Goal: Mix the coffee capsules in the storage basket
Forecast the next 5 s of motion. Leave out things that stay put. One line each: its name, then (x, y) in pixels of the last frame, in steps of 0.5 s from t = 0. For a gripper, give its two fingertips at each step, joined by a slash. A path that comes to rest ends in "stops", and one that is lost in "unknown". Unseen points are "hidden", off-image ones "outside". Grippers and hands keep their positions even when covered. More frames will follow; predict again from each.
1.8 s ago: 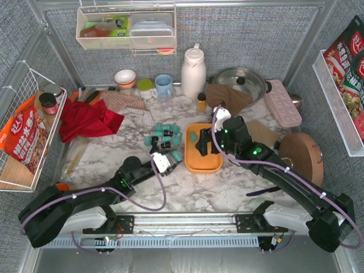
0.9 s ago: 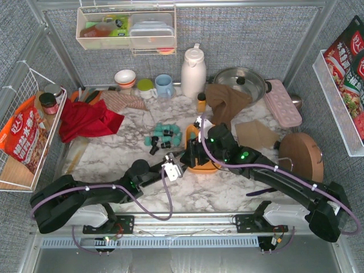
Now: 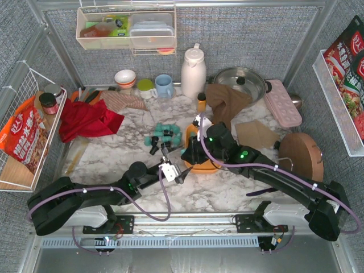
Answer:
teal coffee capsule: (184, 152) hidden hidden hidden hidden hidden (203, 135) stops
robot's left gripper: (183, 146)/(193, 166) (163, 139)/(180, 154) (135, 137)/(157, 145) (127, 148)/(148, 151) (127, 150)/(148, 152) (128, 142)/(149, 140) (136, 136)/(152, 133) (139, 139)/(151, 136) (142, 139)/(149, 137) (143, 138)/(148, 137) (142, 134)/(147, 132)
robot's right gripper: (182, 157)/(186, 154) (197, 149)/(202, 146) (204, 144)/(210, 142) (201, 137)/(206, 136) (195, 133)/(208, 132) (207, 140)/(221, 137) (213, 143)/(227, 140) stops

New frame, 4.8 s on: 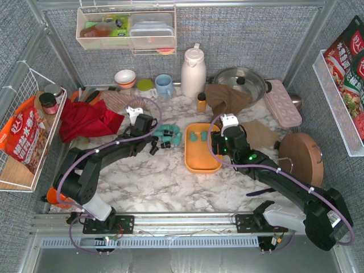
teal coffee capsule: hidden hidden (172, 140) (182, 145) (187, 149) (189, 150) (191, 151) hidden hidden hidden hidden
robot's left gripper: (142, 136)/(147, 135) (145, 130)/(151, 129) (169, 133)/(174, 136) (181, 140)/(184, 145) (186, 143)/(189, 149) (188, 146)/(191, 151) (183, 138)/(191, 153) (161, 131)/(177, 142) (144, 138)/(164, 140) (143, 148)/(159, 148) (150, 149)/(160, 150)
robot's right gripper: (212, 143)/(225, 140) (209, 144)/(222, 140) (190, 160)/(198, 148) (188, 162)/(194, 147) (186, 159)/(191, 144) (186, 156)/(189, 147) (187, 156)/(190, 148) (196, 147)/(201, 141) (201, 144)/(214, 136) (202, 143)/(216, 135) (203, 146)/(217, 137)

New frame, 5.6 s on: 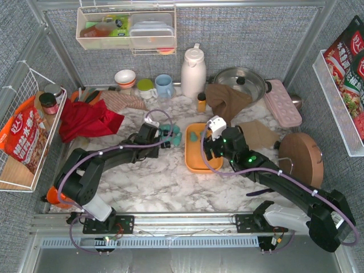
black coffee capsule: hidden hidden hidden (173, 146) (178, 148) (180, 149) hidden hidden (193, 155) stops
robot's left gripper: (152, 152)/(158, 153) (152, 149)/(157, 150) (161, 150)/(166, 153) (169, 145)/(174, 150) (177, 147)/(181, 152) (178, 144)/(185, 154) (162, 139)/(178, 152) (143, 142)/(162, 143) (140, 144)/(160, 143) (141, 144)/(160, 142) (152, 143)/(163, 143)
robot's right gripper: (203, 147)/(216, 138) (204, 146)/(217, 137) (198, 141)/(212, 134) (181, 148)/(192, 142) (174, 150)/(184, 145) (177, 149)/(181, 147) (191, 146)/(197, 142) (198, 148)/(209, 143) (201, 146)/(214, 139) (212, 140)/(232, 133) (220, 137)/(241, 133)

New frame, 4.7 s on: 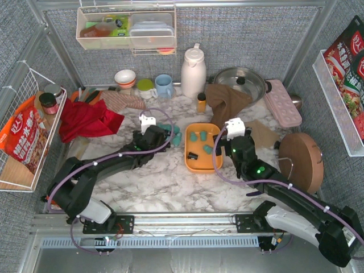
black coffee capsule: hidden hidden hidden hidden hidden hidden hidden (156, 148) (164, 147) (167, 147) (167, 147)
robot's left gripper: (144, 144)/(162, 143) (153, 142)/(163, 142) (149, 144)/(158, 144) (151, 141)/(160, 141) (151, 141)/(158, 141) (151, 146)/(157, 146) (148, 145)/(154, 146) (155, 149)/(160, 152) (164, 148)/(168, 153) (168, 148)/(171, 153) (170, 149)/(173, 155)
robot's right gripper: (218, 140)/(239, 135) (218, 138)/(239, 134) (215, 139)/(235, 134) (214, 140)/(234, 135) (214, 141)/(234, 135) (213, 140)/(233, 134) (213, 141)/(233, 135) (201, 143)/(220, 135) (181, 149)/(196, 141) (164, 147)/(177, 139) (161, 147)/(172, 141)

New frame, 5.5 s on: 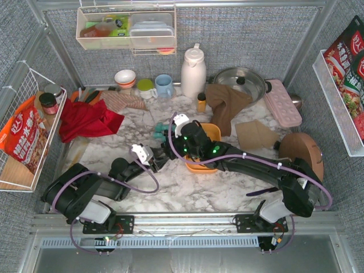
black coffee capsule: (167, 147) (167, 147) hidden hidden hidden hidden hidden (195, 149) (195, 149) hidden hidden
black coffee capsule: hidden hidden (166, 145) (166, 145) hidden hidden hidden hidden (169, 148) (172, 155) hidden
robot's left gripper: (170, 150)/(173, 155) (168, 147)/(174, 156) (159, 135)/(174, 147) (153, 138)/(169, 142) (152, 141)/(169, 143) (157, 142)/(172, 143) (161, 142)/(171, 143) (160, 141)/(170, 143) (164, 144)/(173, 149) (171, 150)/(177, 159) (173, 151)/(179, 160)
robot's right gripper: (164, 150)/(172, 144) (165, 149)/(171, 145) (184, 139)/(191, 137) (202, 141)/(210, 139) (198, 143)/(210, 140) (196, 146)/(209, 142) (198, 147)/(210, 143) (197, 147)/(210, 143) (193, 142)/(205, 138) (176, 145)/(186, 140) (169, 155)/(176, 150)

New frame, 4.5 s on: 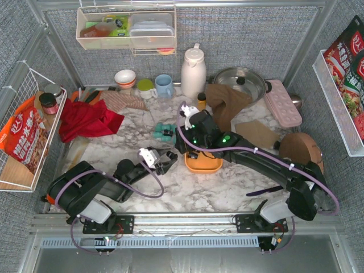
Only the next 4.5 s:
robot's left gripper: (171, 150)/(178, 159) (173, 151)/(179, 160) (173, 151)/(179, 161) (168, 145)/(180, 162) (156, 131)/(173, 139) (157, 137)/(174, 142) (163, 134)/(179, 139) (168, 135)/(181, 140) (171, 139)/(180, 143) (171, 140)/(178, 143)
robot's right gripper: (176, 145)/(186, 140) (168, 155)/(176, 150) (168, 158)/(173, 155) (171, 154)/(175, 152) (197, 146)/(202, 144) (200, 147)/(210, 144) (200, 146)/(210, 143) stops

